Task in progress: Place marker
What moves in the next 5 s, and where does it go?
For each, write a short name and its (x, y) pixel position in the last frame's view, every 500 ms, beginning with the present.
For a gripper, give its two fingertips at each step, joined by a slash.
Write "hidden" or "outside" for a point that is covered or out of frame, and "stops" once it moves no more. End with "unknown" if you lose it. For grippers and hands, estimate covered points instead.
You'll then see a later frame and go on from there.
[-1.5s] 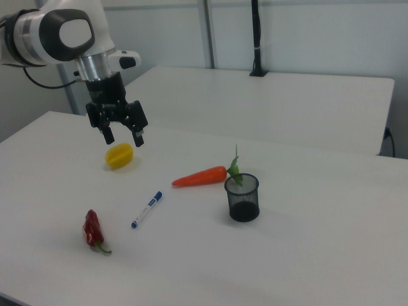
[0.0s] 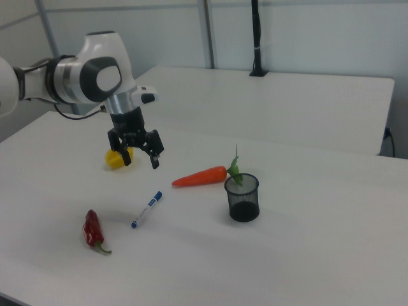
blue and white marker: (147, 210) (147, 210) (147, 210) (145, 205) (144, 201) (161, 191) (183, 179) (206, 166) (237, 159) (251, 162) (252, 170)
gripper: (157, 168)/(131, 166) (166, 189)/(143, 185) (168, 204)/(148, 200) (159, 206)/(152, 205) (157, 202)/(153, 201) (148, 173)/(144, 172) (165, 160)/(161, 159) (211, 161)/(206, 160) (253, 149)/(249, 147) (266, 153)/(261, 151) (262, 162)/(258, 160)

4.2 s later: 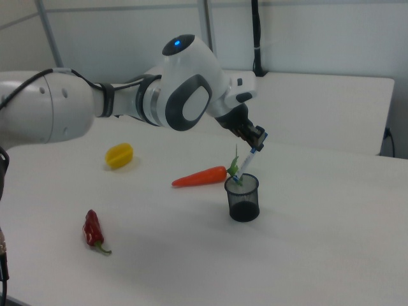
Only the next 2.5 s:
blue and white marker: (251, 157) (251, 165) (250, 175) (247, 187) (245, 191) (245, 191)
gripper: (261, 148)/(257, 146) (265, 158)/(260, 157) (262, 162)/(256, 160) (265, 163)/(245, 154) (243, 151)/(220, 143) (192, 144)/(169, 139)

